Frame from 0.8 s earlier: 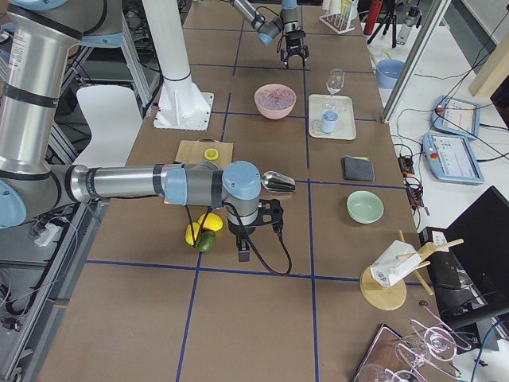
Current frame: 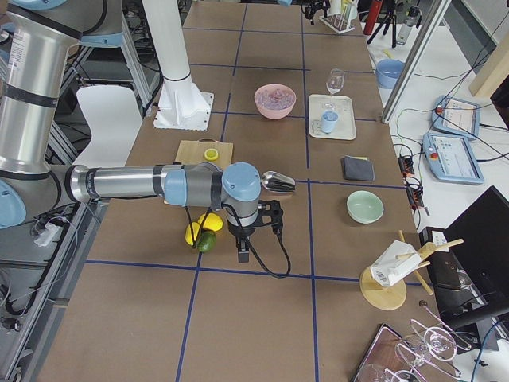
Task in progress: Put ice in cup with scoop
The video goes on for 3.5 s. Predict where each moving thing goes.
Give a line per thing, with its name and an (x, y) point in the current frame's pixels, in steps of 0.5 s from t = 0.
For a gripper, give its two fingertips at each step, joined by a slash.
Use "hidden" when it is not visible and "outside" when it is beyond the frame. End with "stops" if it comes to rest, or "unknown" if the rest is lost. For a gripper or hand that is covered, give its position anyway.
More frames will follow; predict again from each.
robot's left gripper: (326, 21)/(314, 27) outside/(310, 1) outside outside stops

